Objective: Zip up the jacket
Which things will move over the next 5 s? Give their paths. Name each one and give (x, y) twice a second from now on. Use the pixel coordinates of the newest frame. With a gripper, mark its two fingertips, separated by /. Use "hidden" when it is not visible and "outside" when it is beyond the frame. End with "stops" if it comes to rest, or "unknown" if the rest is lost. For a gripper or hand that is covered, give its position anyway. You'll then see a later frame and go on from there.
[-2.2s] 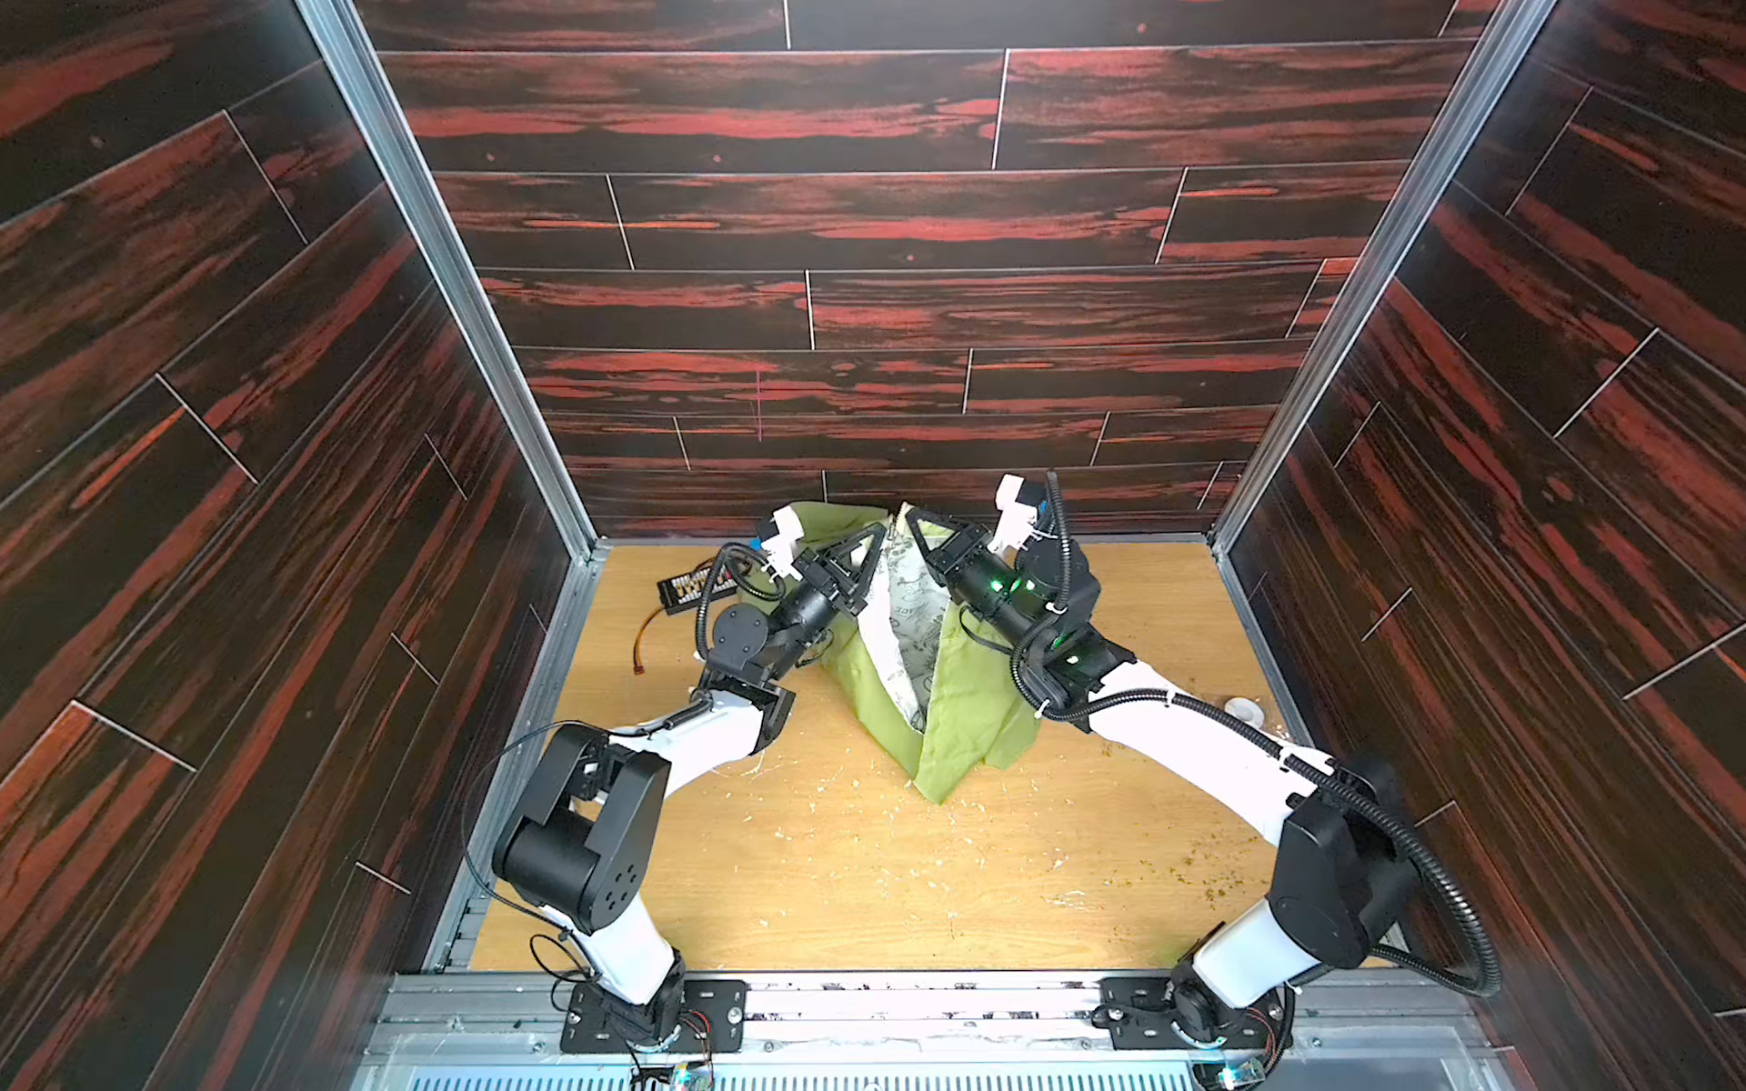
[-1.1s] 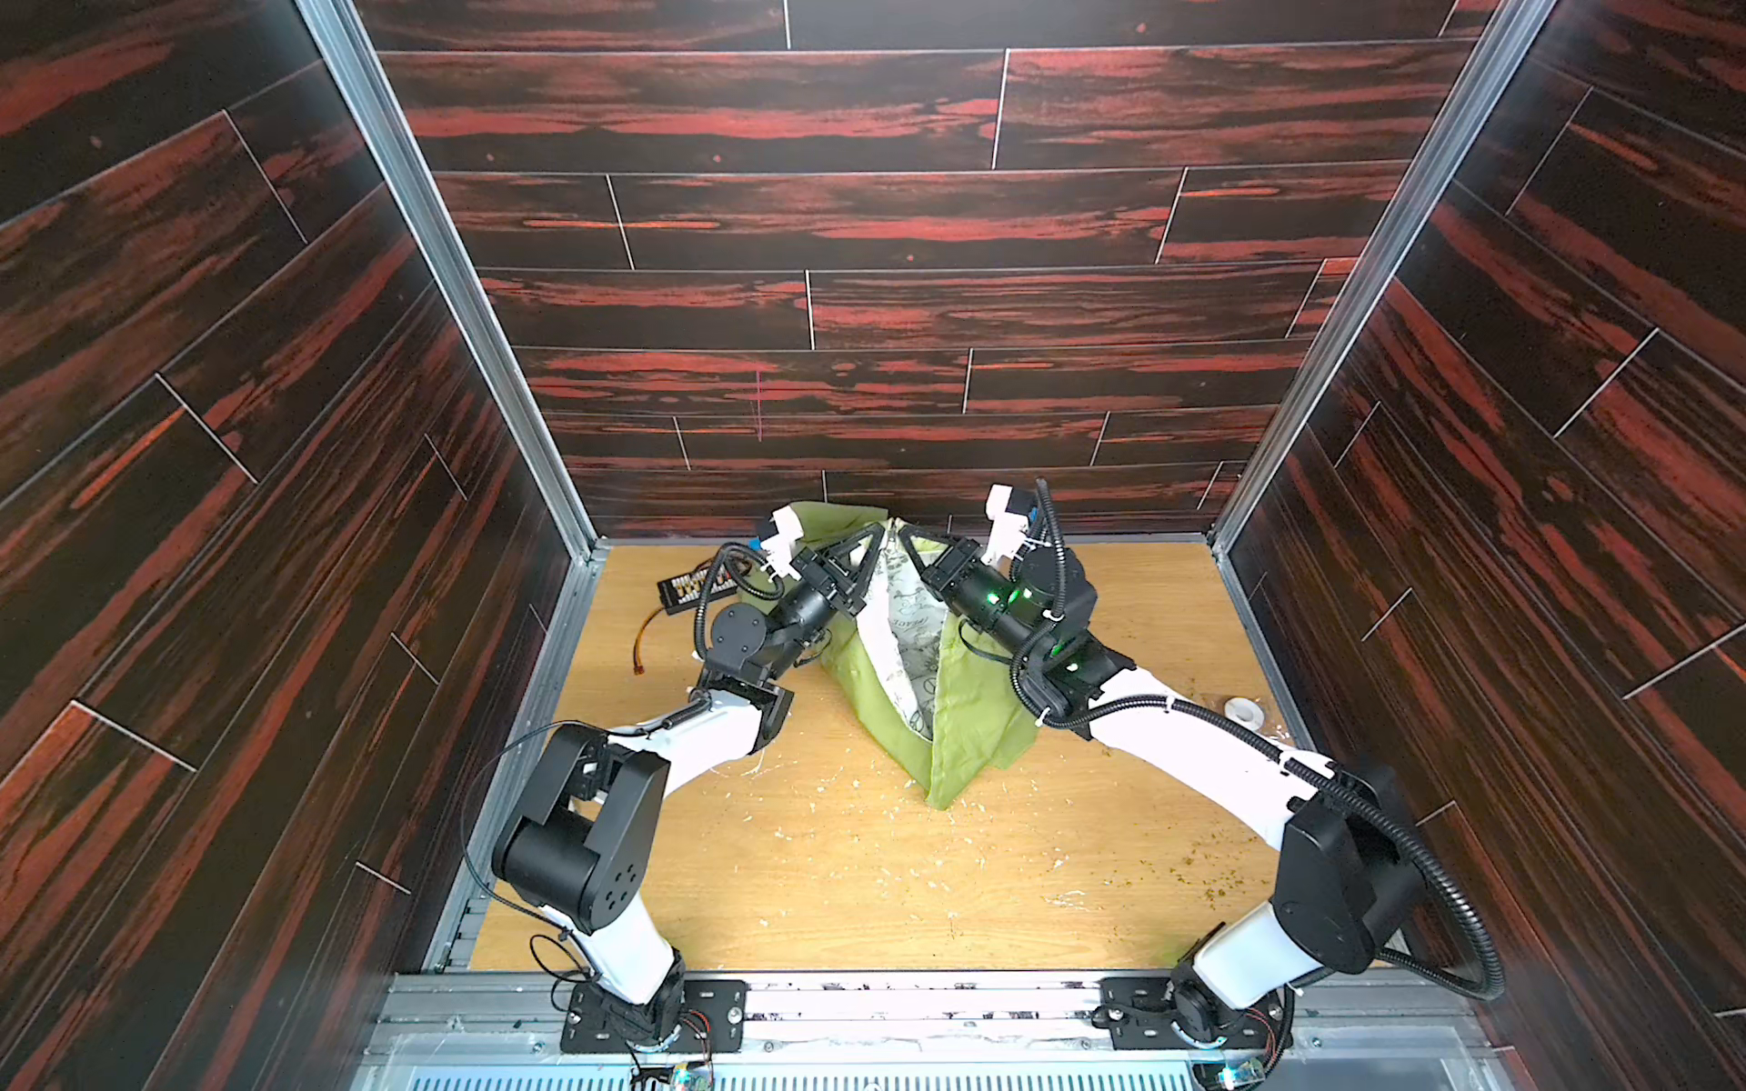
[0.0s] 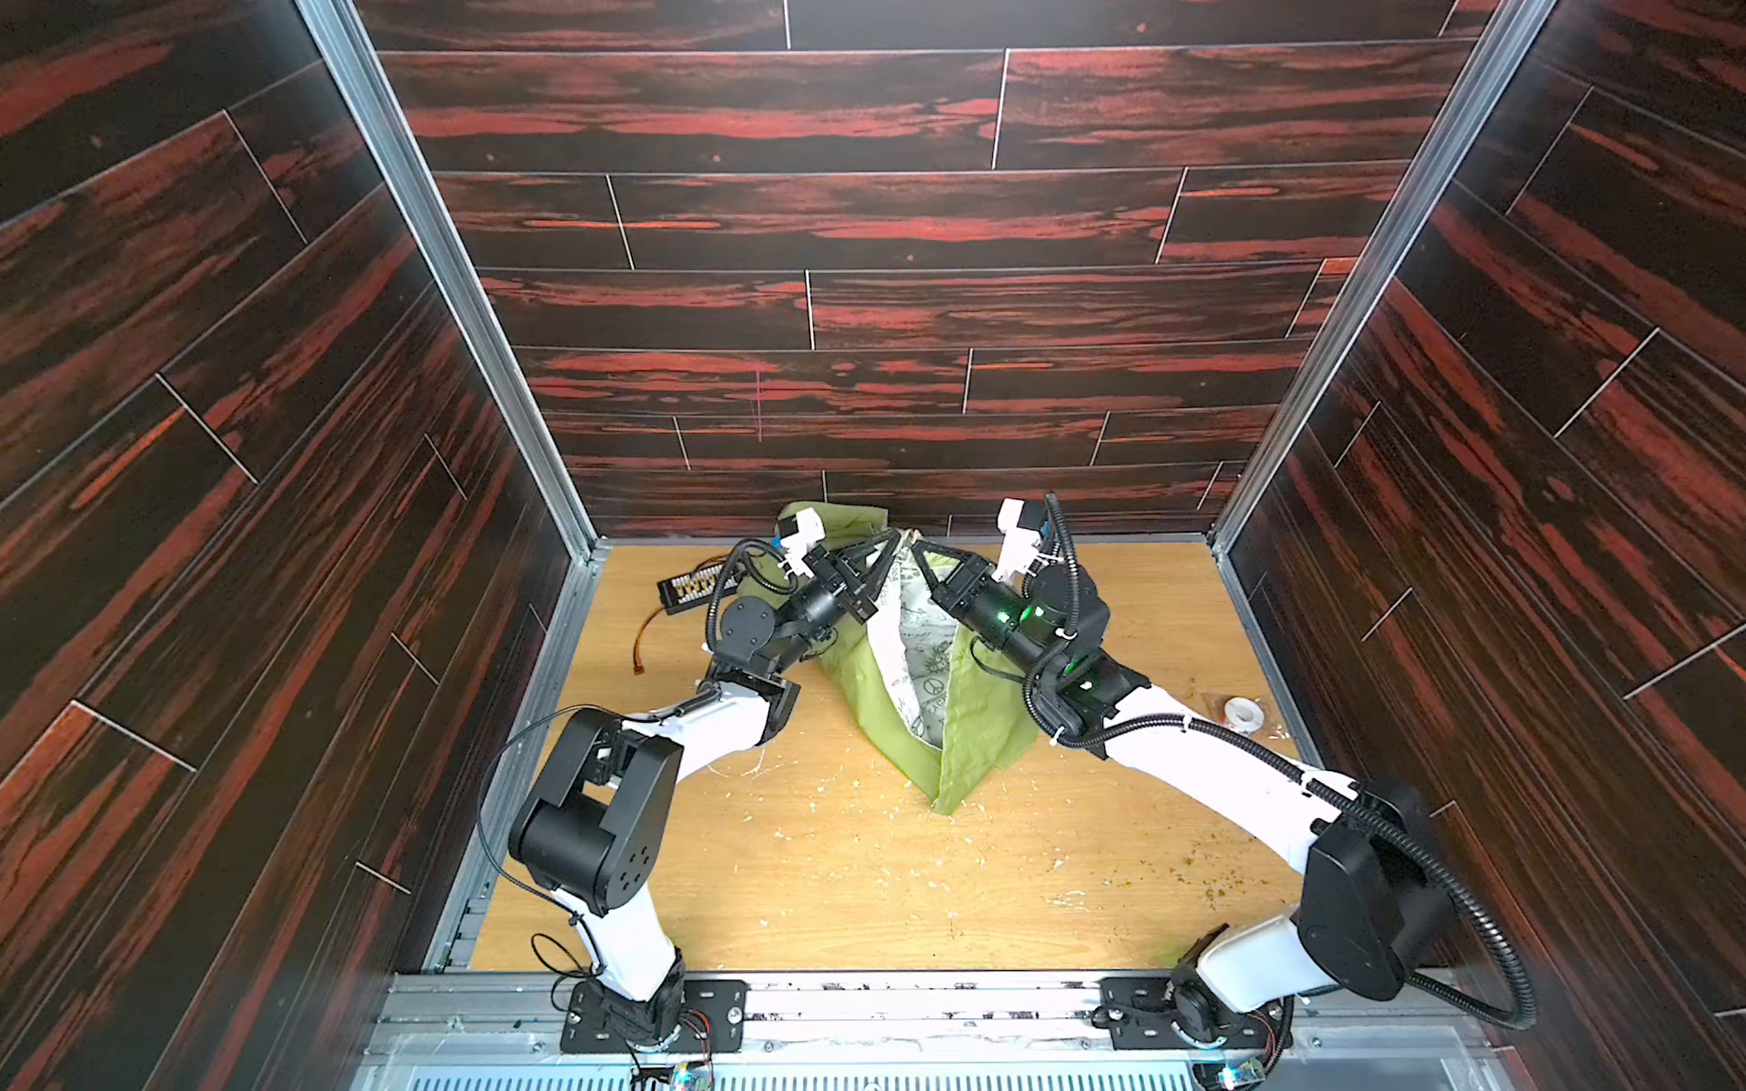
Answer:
robot's left gripper: (896, 533)/(895, 533) (894, 531)/(893, 530) (890, 548)/(889, 547) (878, 555)/(878, 554) (879, 579)/(878, 578) (886, 651)/(886, 650) (887, 697)/(888, 695) stops
robot's right gripper: (913, 549)/(913, 549) (909, 549)/(910, 549) (904, 564)/(905, 565) (870, 635)/(879, 641) (930, 618)/(953, 617) (922, 649)/(942, 642) (881, 708)/(902, 693) (878, 728)/(898, 710) (891, 713)/(904, 701) (895, 701)/(897, 699) (900, 692)/(901, 691)

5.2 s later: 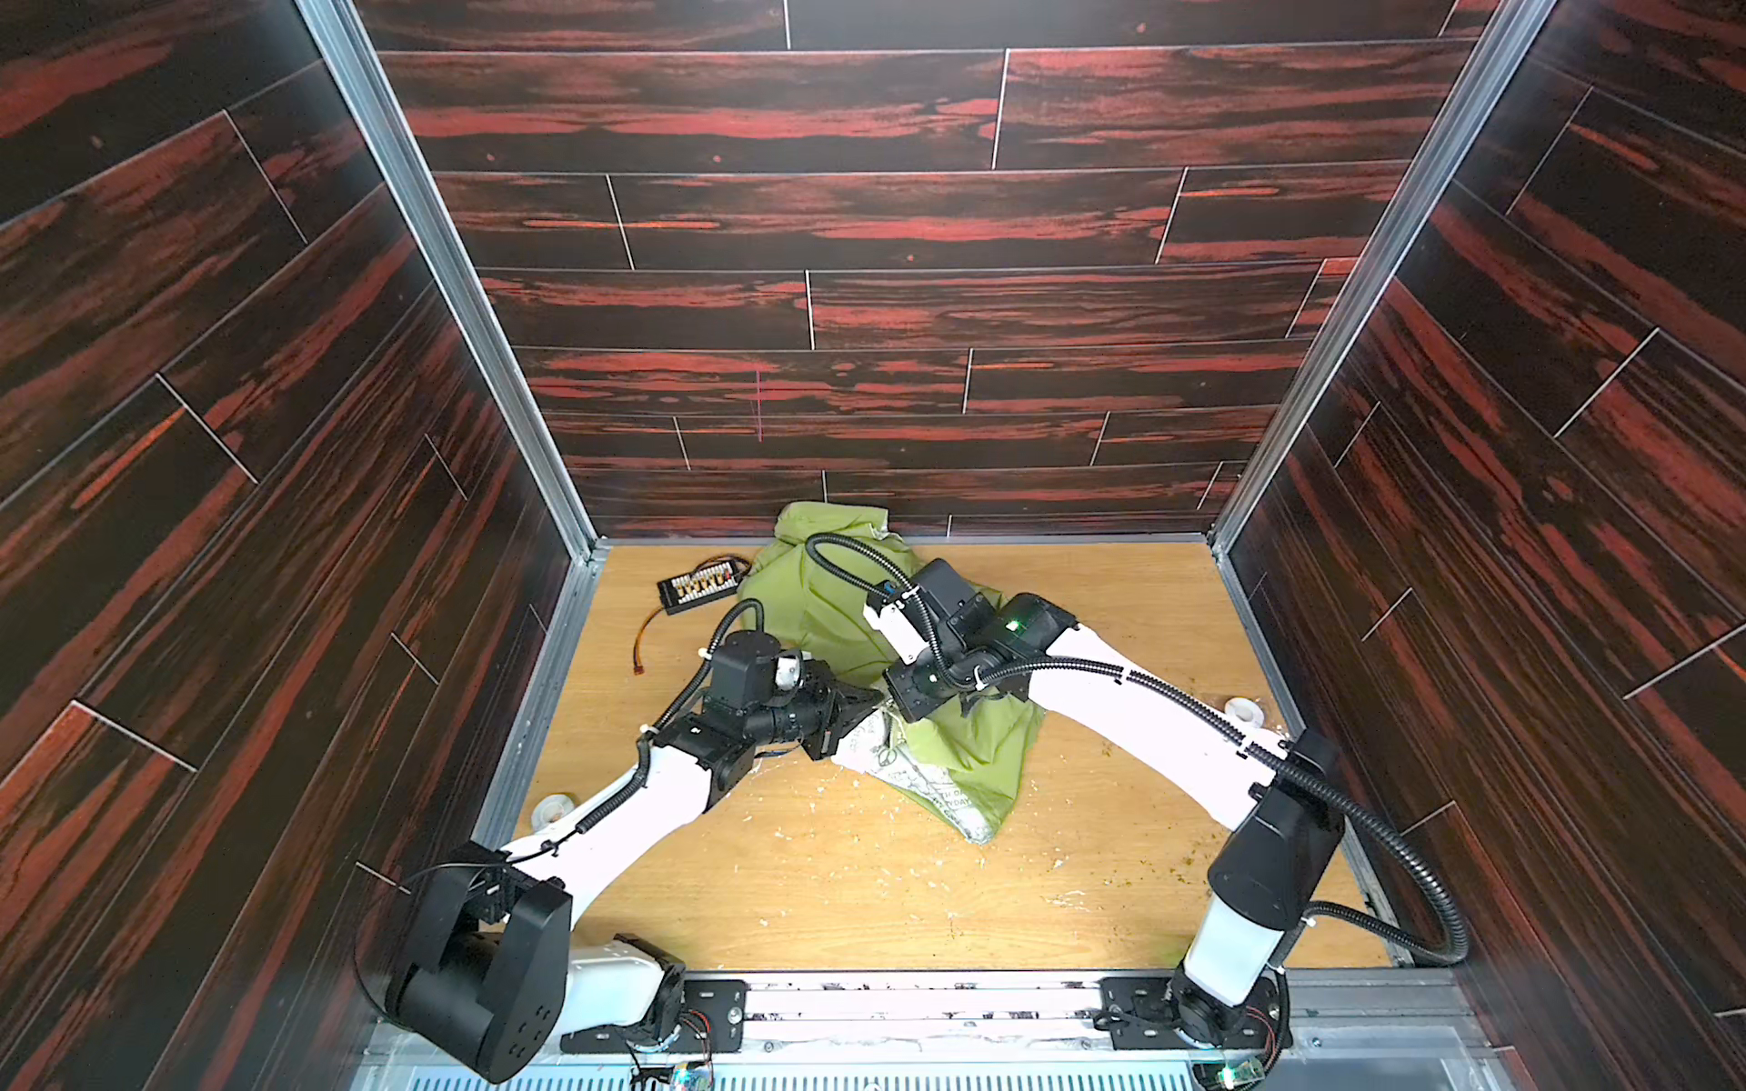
robot's left gripper: (883, 701)/(883, 699) (886, 699)/(886, 697) (898, 669)/(898, 668) (911, 652)/(911, 651) (913, 647)/(913, 646) (914, 645)/(914, 644) (914, 643)/(914, 642) (915, 650)/(914, 641) (927, 684)/(934, 657) (932, 664)/(932, 664) (928, 667)/(928, 665)
robot's right gripper: (900, 687)/(901, 687) (915, 669)/(915, 669) (948, 668)/(967, 677) (931, 642)/(940, 660) (924, 631)/(929, 651) stops

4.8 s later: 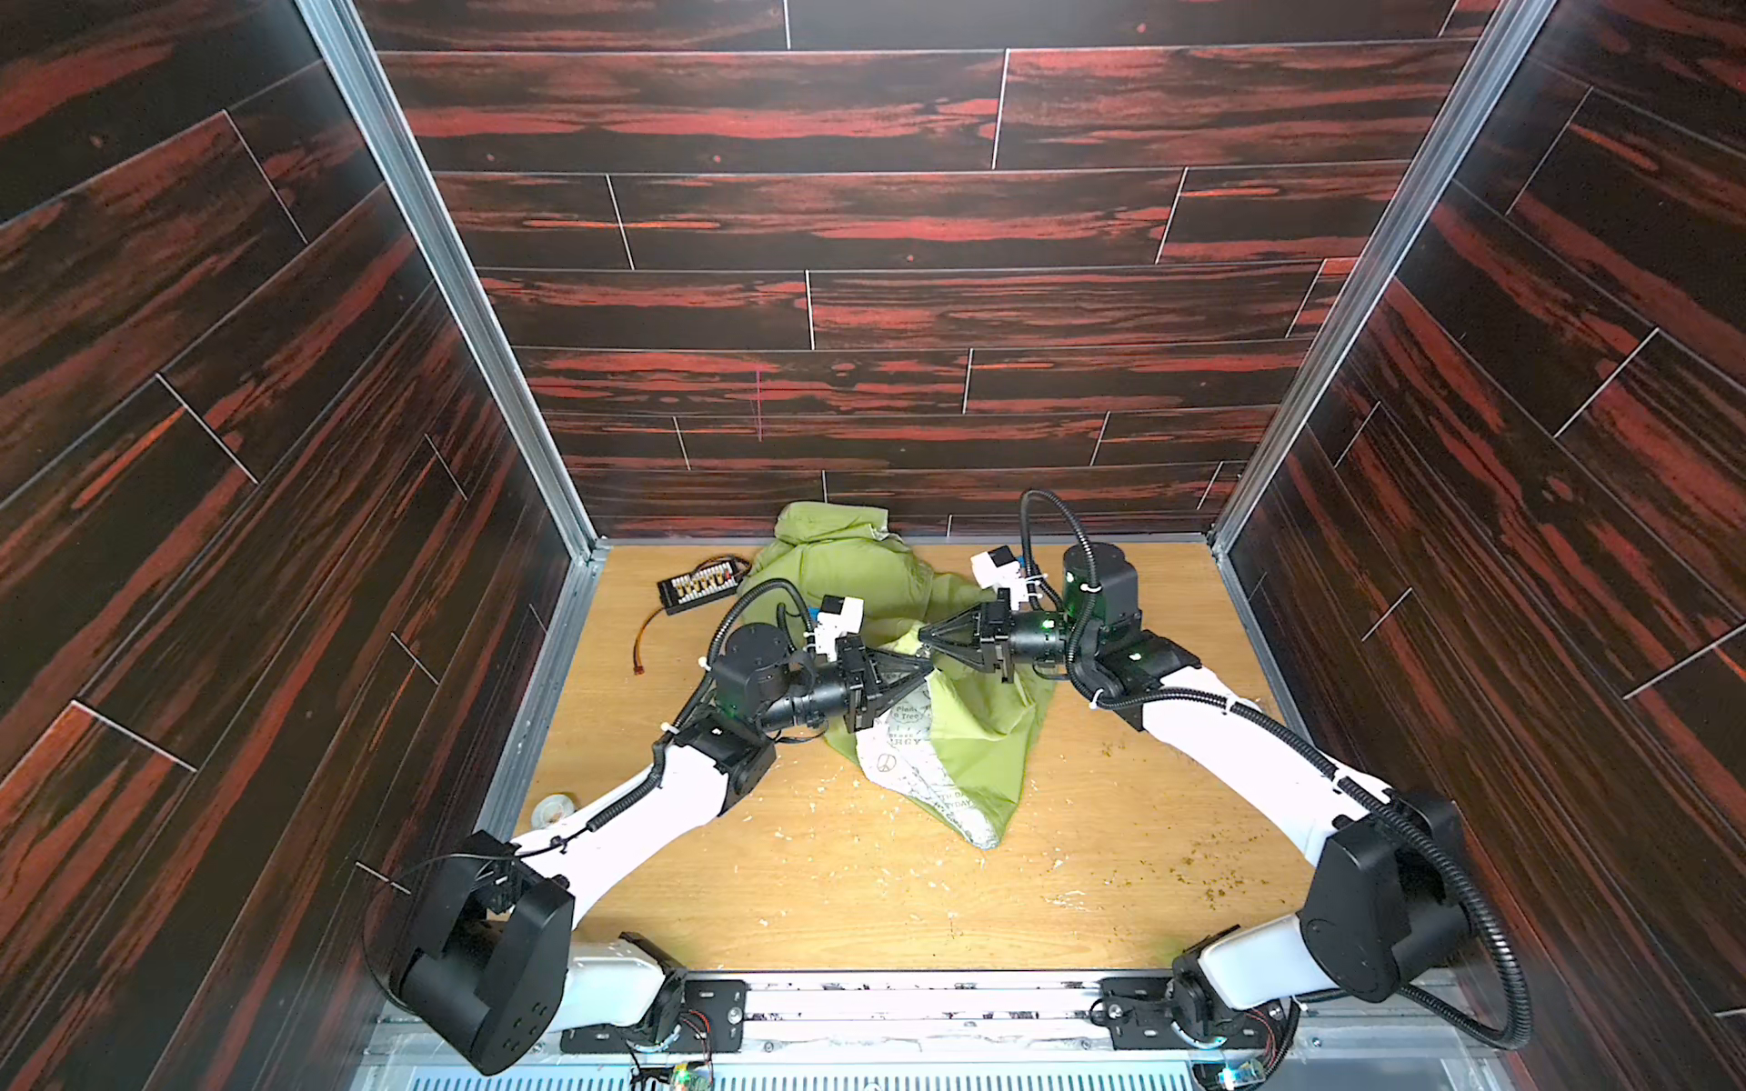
green jacket: (908, 663) (908, 663) (908, 663) (911, 663) (913, 665) (923, 678) (925, 675) (906, 632) (891, 615) (904, 689) (930, 707)
robot's left gripper: (930, 668)/(930, 666) (927, 666)/(928, 664) (922, 672)/(922, 670) (912, 672)/(912, 670) (901, 674)/(901, 672) (822, 648)/(823, 646) (762, 570)/(763, 568) (683, 501)/(684, 499) (662, 495)/(663, 493) (684, 657)/(686, 655) (695, 770)/(697, 768)
robot's right gripper: (920, 635)/(921, 636) (919, 636)/(920, 639) (921, 642)/(921, 643) (936, 631)/(936, 631) (944, 616)/(945, 617) (985, 570)/(985, 570) (1033, 520)/(1034, 521) (1116, 469)/(1116, 470) (1162, 470)/(1162, 471) (1118, 648)/(1118, 648) (1101, 745)/(1102, 746)

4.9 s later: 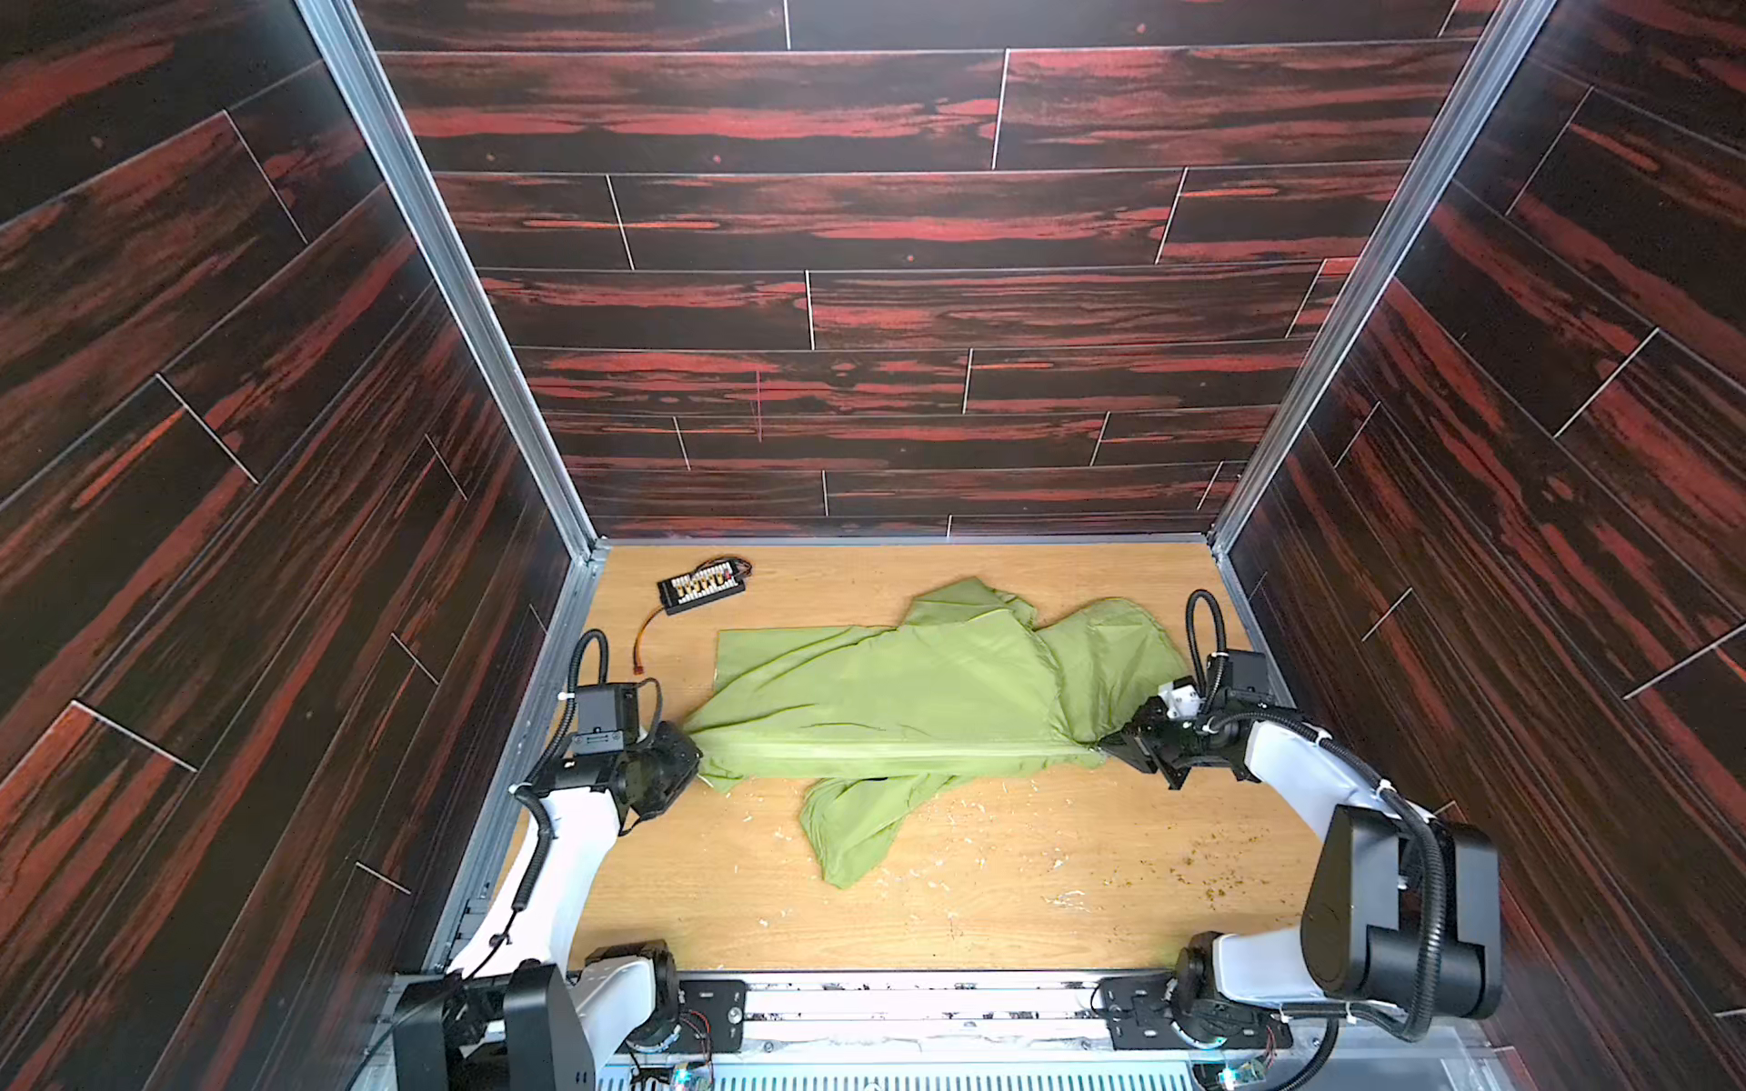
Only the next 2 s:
robot's left gripper: (693, 764)/(695, 761) (651, 772)/(702, 725) (565, 702)/(630, 662) (578, 742)/(644, 708) (624, 704)/(688, 684)
robot's right gripper: (1102, 743)/(1103, 743) (1114, 701)/(1136, 726) (1181, 608)/(1240, 636) (1154, 670)/(1214, 686) (1127, 677)/(1190, 684)

